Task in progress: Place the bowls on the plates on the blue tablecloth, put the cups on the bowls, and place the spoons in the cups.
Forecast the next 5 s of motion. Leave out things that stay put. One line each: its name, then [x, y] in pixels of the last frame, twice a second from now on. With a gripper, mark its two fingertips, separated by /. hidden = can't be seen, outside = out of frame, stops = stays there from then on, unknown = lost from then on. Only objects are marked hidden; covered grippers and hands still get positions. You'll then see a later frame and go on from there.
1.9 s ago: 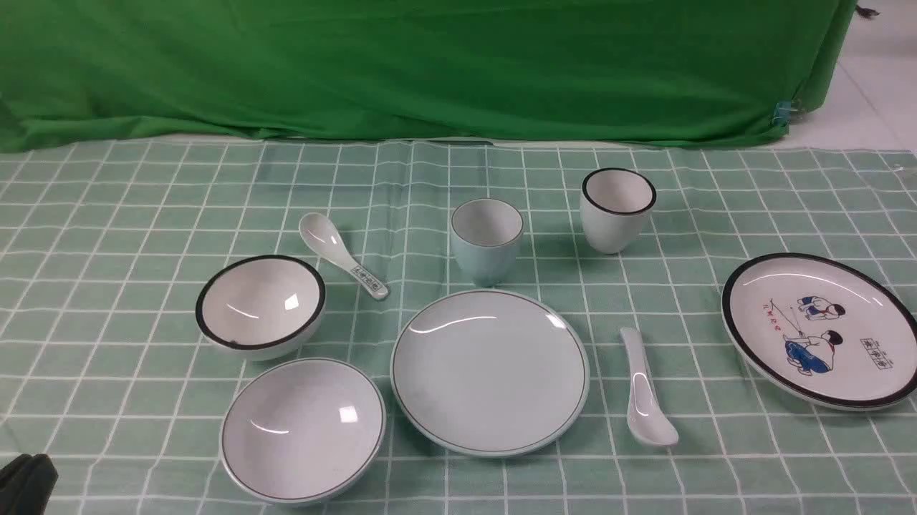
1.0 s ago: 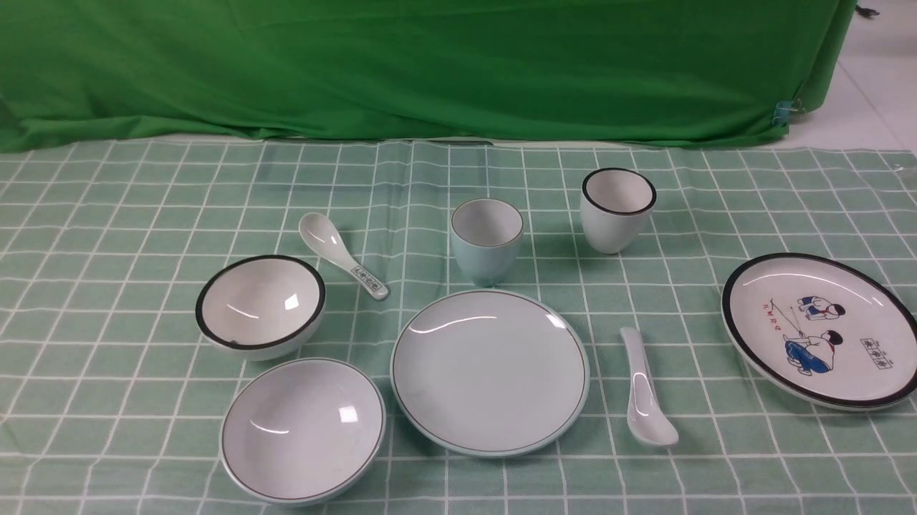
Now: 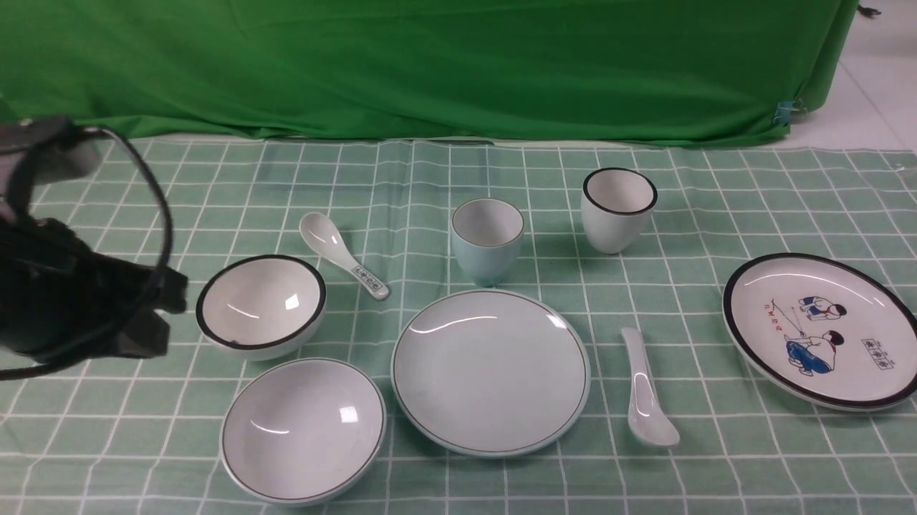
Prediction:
pale blue bowl: [302, 432] [302, 432] [302, 432] [340, 381] [436, 322] [492, 333] [490, 345] stops
pale blue cup: [487, 240] [487, 240] [487, 240] [487, 240] [487, 240] [487, 240] [487, 240] [487, 240] [487, 236] [487, 172] [487, 296]
robot's left gripper: [165, 336]/[165, 336] [241, 391]/[245, 392] [213, 406]/[279, 416] [239, 422]/[247, 423] [382, 286]/[385, 286] [430, 345]/[433, 345] [422, 334]/[448, 336] [439, 201]/[486, 195] [439, 236]/[470, 228] [448, 167]/[452, 167] [448, 283]/[451, 283]
robot's right gripper: outside [821, 409]/[823, 407] [749, 395]/[752, 394] [748, 388]/[750, 387] [748, 385]/[752, 383] [750, 382]/[754, 380] [749, 379]/[754, 377] [745, 377]/[753, 374] [742, 376]/[750, 372] [741, 370]/[750, 366] [740, 369]/[751, 364]

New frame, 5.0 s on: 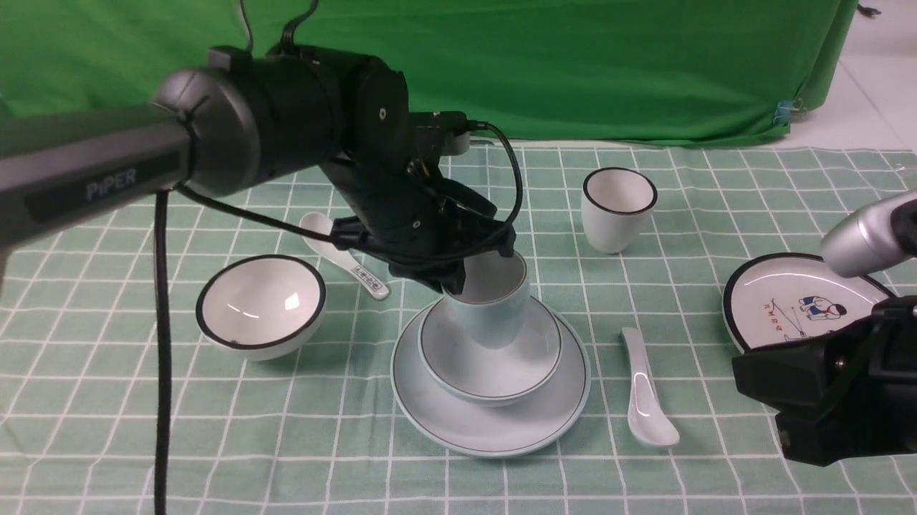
pale blue cup: [487, 296] [484, 323] [493, 330] stops
plain pale ceramic spoon: [646, 392] [646, 392] [646, 392] [651, 392] [655, 392] [640, 367] [544, 242] [500, 252] [486, 282] stops
robot's left gripper: [448, 283]/[451, 283] [445, 311]/[448, 311] [427, 294]/[461, 297] [368, 171]/[369, 172] [195, 312]/[196, 312] [119, 310]/[120, 310] [111, 313]/[113, 313] [112, 316]/[113, 316] stops
robot's right gripper: [740, 369]/[751, 364] [738, 368]/[751, 362] [740, 416]/[755, 411] [684, 354]/[724, 348] [624, 361]/[666, 356] [620, 345]/[635, 342] [536, 143]/[555, 138] [487, 201]/[506, 194] [473, 242]/[492, 234] [500, 301]/[537, 283] outside

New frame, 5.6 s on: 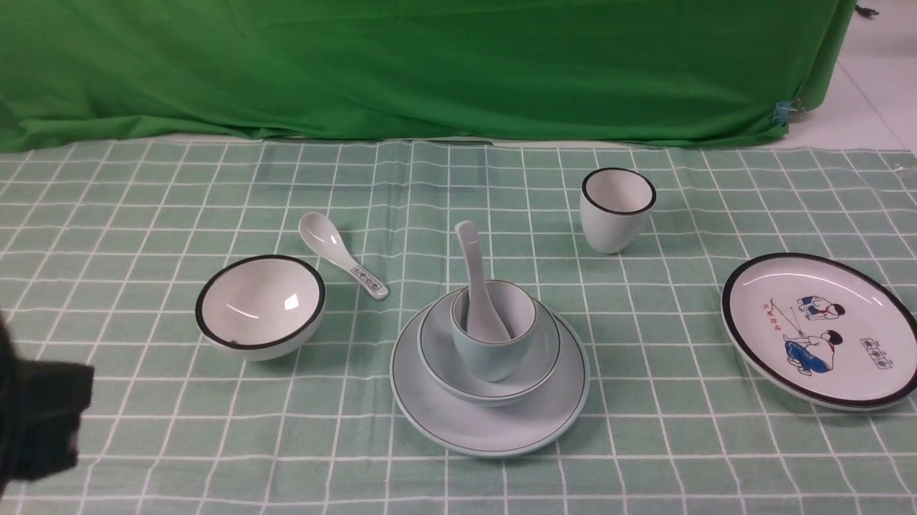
robot's left gripper: [79, 374]/[81, 374] [8, 415]/[10, 415] outside [17, 407]/[20, 407] [27, 464]/[29, 465] stops

